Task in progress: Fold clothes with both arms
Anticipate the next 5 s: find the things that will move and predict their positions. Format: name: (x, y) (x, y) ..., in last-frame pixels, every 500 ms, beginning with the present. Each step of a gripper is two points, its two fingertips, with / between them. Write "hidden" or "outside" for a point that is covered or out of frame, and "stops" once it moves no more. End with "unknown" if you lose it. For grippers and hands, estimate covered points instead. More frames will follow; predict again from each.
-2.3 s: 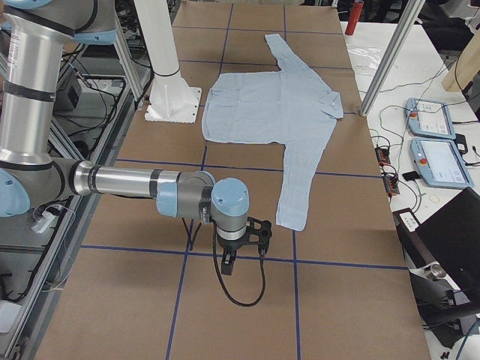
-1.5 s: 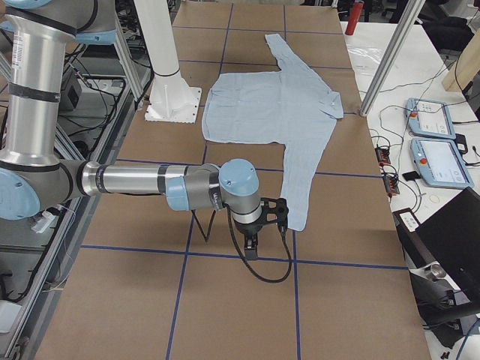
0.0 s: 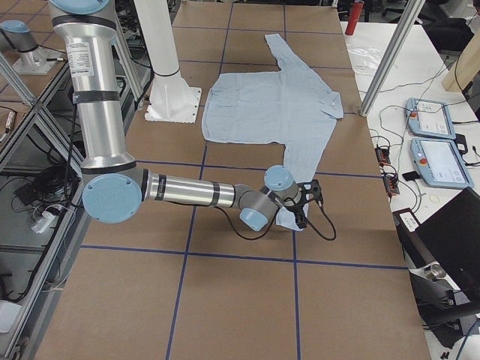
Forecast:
robot's right gripper: (300, 204)/(305, 224) (297, 217)/(301, 234) (298, 220)/(301, 235) (299, 218)/(302, 232) (301, 221)/(302, 226) (302, 225)/(302, 225) (303, 231)/(304, 233) (307, 228)/(308, 232) (306, 227)/(308, 233) (304, 225)/(306, 232) (301, 225)/(303, 232)

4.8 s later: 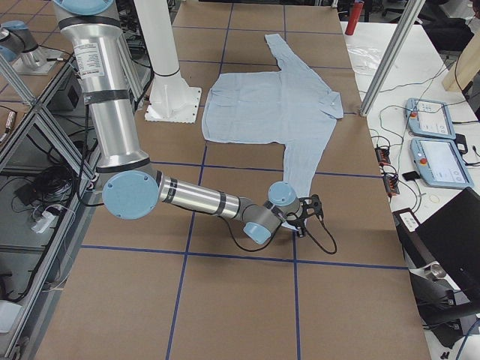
light blue long-sleeved shirt: (279, 115) (279, 115) (279, 115) (278, 112) (277, 110) (276, 107) (274, 104) stops
robot's left gripper: outside outside outside outside outside outside outside outside outside outside (284, 10)/(281, 15)
robot's right gripper: (302, 224)/(304, 231) (301, 228)/(302, 230) (304, 217)/(304, 218) (313, 180)/(313, 180) (314, 126)/(314, 127) (313, 94)/(313, 94) (310, 71)/(310, 72) (304, 61)/(304, 62) (304, 51)/(302, 60) (312, 60)/(311, 72) (320, 85)/(323, 99)

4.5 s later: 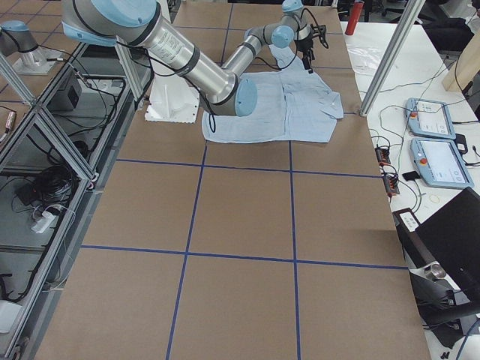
robot's left gripper: outside (283, 11)/(281, 16) (274, 26)/(274, 29) (270, 32)/(270, 35) (267, 35)/(266, 38) (266, 35)/(265, 38) (266, 36)/(266, 38) (267, 36)/(266, 37) (267, 36)/(267, 36) (275, 34)/(275, 34) (296, 33)/(296, 33)
robot's right gripper: (313, 61)/(311, 73) (321, 86)/(323, 101) (317, 105)/(321, 122) (312, 108)/(317, 125) (311, 109)/(315, 126) stops

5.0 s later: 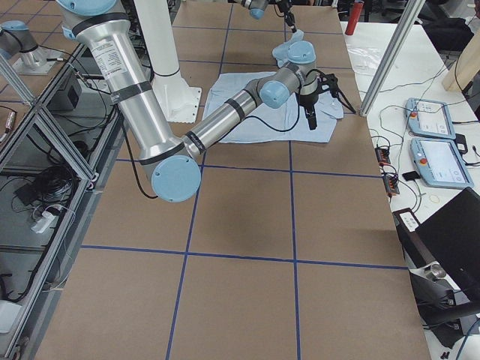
robot's left gripper: (295, 33)/(295, 33) (307, 42)/(307, 42) (299, 71)/(299, 71) (291, 93)/(291, 93) (286, 98)/(284, 101) (274, 80)/(270, 86) (252, 69)/(249, 74) (230, 71)/(229, 78) (225, 72)/(224, 79) (225, 74)/(224, 79) (225, 77)/(225, 77)
robot's right gripper: (308, 111)/(313, 129) (308, 111)/(312, 128) (307, 112)/(312, 129) (307, 112)/(311, 130) (305, 111)/(308, 128) (286, 102)/(286, 119) (252, 109)/(250, 124) (240, 113)/(238, 128) stops

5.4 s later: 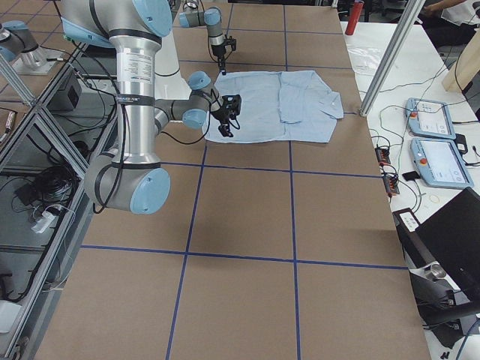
robot's left gripper: (225, 76)/(225, 76) (226, 75)/(226, 75) (228, 73)/(228, 73) (229, 73)/(229, 73) (229, 73)/(229, 73) (229, 72)/(229, 72) (228, 70)/(228, 70) (212, 49)/(212, 49) (211, 39)/(211, 39) (250, 49)/(250, 49) (274, 50)/(274, 50)
robot's right gripper: (234, 120)/(232, 136) (227, 128)/(225, 143) (220, 134)/(218, 144) (213, 136)/(211, 144) (209, 137)/(208, 143) (208, 140)/(208, 140) (210, 131)/(210, 131) (200, 106)/(200, 106) (208, 91)/(208, 91) (244, 89)/(244, 89) (282, 100)/(282, 100)

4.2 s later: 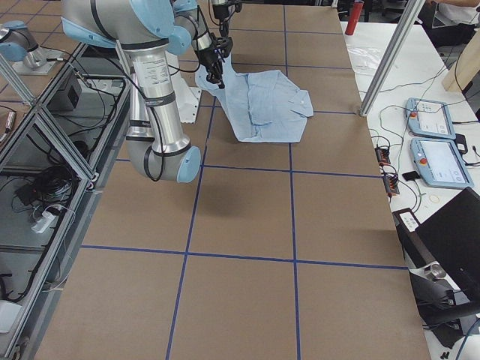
light blue long-sleeved shirt: (263, 101) (267, 103) (271, 105) (275, 107) (275, 108) (275, 108) (275, 108) (275, 108) (275, 108) (275, 107) (277, 102)
robot's left gripper: (227, 45)/(227, 45) (264, 47)/(264, 47) (281, 58)/(281, 58) (288, 69)/(288, 69) (290, 67)/(289, 69) (277, 55)/(275, 63) (256, 64)/(255, 70) (249, 71)/(248, 75) (246, 74)/(245, 77) (247, 74)/(247, 75) (265, 62)/(265, 62)
robot's right gripper: (223, 89)/(223, 89) (264, 93)/(264, 93) (292, 109)/(292, 109) (297, 122)/(297, 122) (298, 122)/(298, 125) (298, 116)/(297, 128) (297, 114)/(296, 126) (297, 113)/(297, 125) (297, 113)/(296, 126) (297, 113)/(296, 126) (295, 108)/(295, 121)

